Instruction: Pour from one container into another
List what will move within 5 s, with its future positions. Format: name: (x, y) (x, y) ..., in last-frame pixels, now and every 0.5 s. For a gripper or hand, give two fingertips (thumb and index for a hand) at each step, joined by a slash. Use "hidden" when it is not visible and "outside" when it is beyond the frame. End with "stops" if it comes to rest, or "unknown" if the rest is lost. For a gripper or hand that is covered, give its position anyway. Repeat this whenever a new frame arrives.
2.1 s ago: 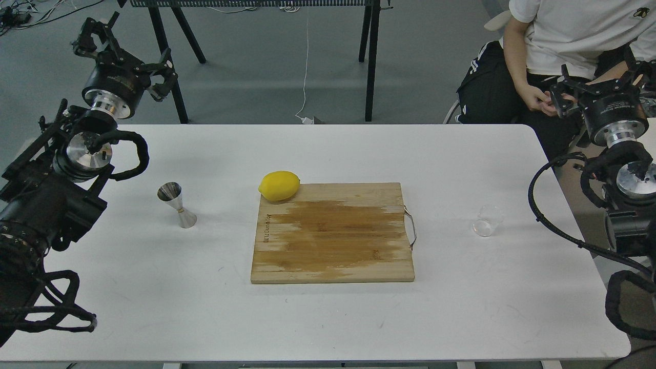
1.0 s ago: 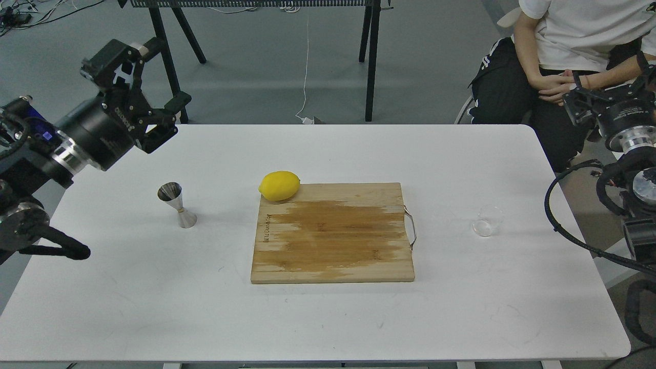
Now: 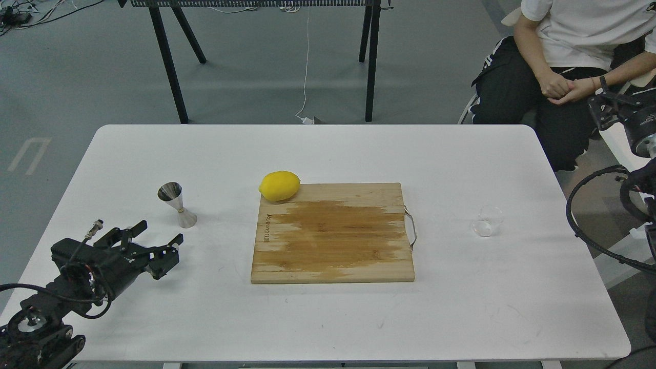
steel jigger: (177, 205) (177, 205) (177, 205) (182, 201) (216, 154) (309, 165) (344, 203) (349, 210) (349, 213) stops
hand on the left: (572, 85)/(567, 95) (570, 86)/(564, 97) (569, 87)/(564, 98) (568, 87)/(563, 98) (568, 87)/(564, 97) (568, 83)/(562, 97) (568, 83)/(564, 104) (574, 79)/(580, 95) stops
hand on the right: (566, 83)/(549, 98) (565, 84)/(551, 100) (565, 84)/(551, 102) (565, 84)/(551, 104) (565, 84)/(553, 103) (564, 83)/(551, 98) (562, 81)/(551, 92) (561, 73)/(550, 88) stops
robot's left gripper: (184, 238)/(152, 225) (190, 216)/(160, 206) (190, 207)/(176, 203) (191, 204)/(186, 202) (232, 151)/(227, 148) (319, 175)/(316, 170) (353, 215)/(350, 209) (354, 222)/(350, 214) (352, 223)/(346, 214) (351, 226)/(344, 214) (353, 235)/(336, 207)
robot's right gripper: outside/(607, 76) outside/(612, 75) outside/(611, 77) outside/(611, 77) outside/(632, 82) outside/(636, 91) outside/(641, 96) outside/(644, 93) outside/(655, 92) stops

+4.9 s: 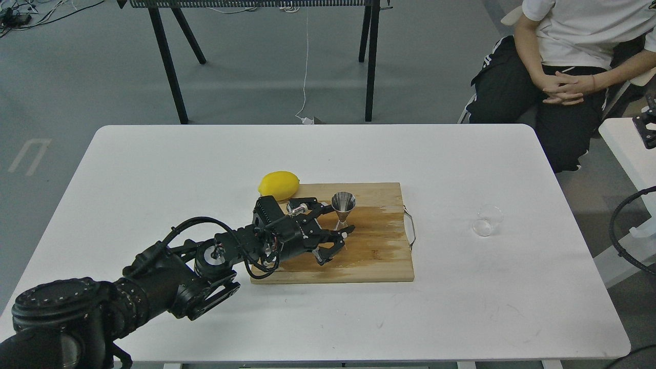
small clear glass cup: (487, 221) (487, 221) (487, 221) (487, 221) (487, 221) (487, 221) (487, 221) (487, 221) (487, 221) (483, 219) (461, 188)
robot's left gripper: (353, 234)/(336, 208) (340, 241)/(322, 210) (294, 180)/(267, 151) outside/(196, 21) outside/(167, 16) (103, 0)/(156, 36) (100, 6)/(152, 42) (98, 7)/(151, 42) (98, 15)/(149, 50) (96, 15)/(148, 49) (83, 10)/(137, 45)
robot's right gripper: outside/(654, 94) outside outside outside (638, 161)/(580, 178) (572, 224)/(524, 231) (519, 222)/(478, 227) (509, 223)/(470, 227) (495, 215)/(469, 217) (489, 213)/(472, 215) (465, 180)/(450, 183)

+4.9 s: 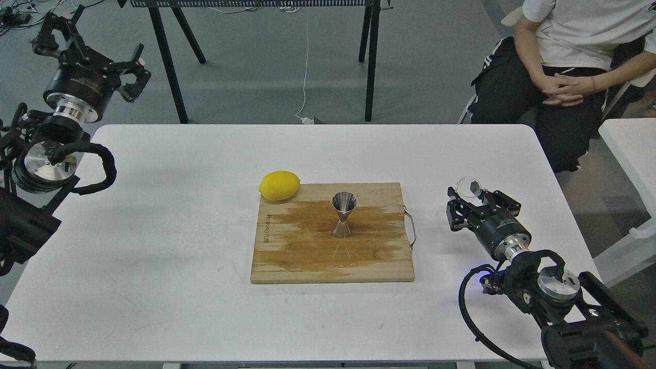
small clear glass cup: (466, 192) (409, 156) (373, 156) (364, 161) (354, 166) (346, 173) (346, 176) (345, 178) (350, 174) (348, 175) (342, 174)
robot's left gripper: (84, 10)/(137, 45) (78, 8)/(133, 44) (77, 8)/(132, 44) (77, 8)/(131, 44) (76, 9)/(131, 44) (76, 8)/(130, 44) (70, 5)/(126, 41) (68, 4)/(124, 40) stops
robot's right gripper: (470, 185)/(455, 188) (414, 146)/(401, 156) (370, 143)/(361, 158) (357, 145)/(351, 161) (348, 149)/(346, 164) (342, 156)/(343, 171) (343, 156)/(345, 170) (340, 162)/(343, 175) (344, 160)/(349, 172) (340, 165)/(346, 176) (332, 167)/(339, 177)

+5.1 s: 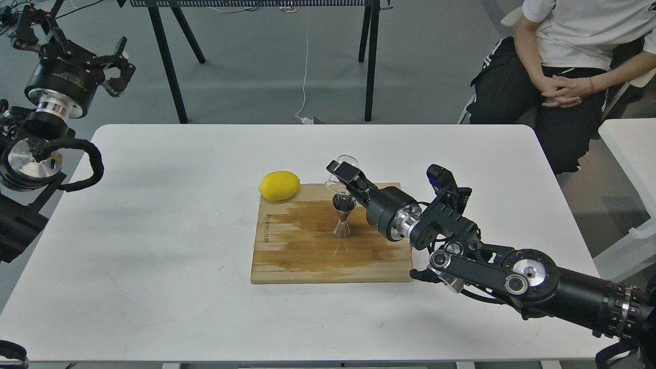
small clear glass cup: (341, 174) (343, 172) (386, 145) (480, 167) (502, 197) (477, 216) (482, 219) (491, 220) (495, 223) stops
robot's left gripper: (62, 2)/(119, 38) (60, 2)/(118, 38) outside/(111, 35) (41, 1)/(102, 35) outside/(100, 32) outside/(101, 33) outside/(102, 34) outside/(102, 33) outside/(101, 33) outside/(99, 31) (47, 8)/(106, 41)
robot's right gripper: (331, 166)/(339, 175) (332, 166)/(341, 174) (384, 124)/(383, 140) (491, 146)/(475, 158) (507, 189)/(490, 195) (485, 209)/(463, 214) (498, 213)/(463, 221) (503, 210)/(484, 212) (516, 214)/(478, 218) (527, 195)/(486, 200) (597, 54)/(540, 74)

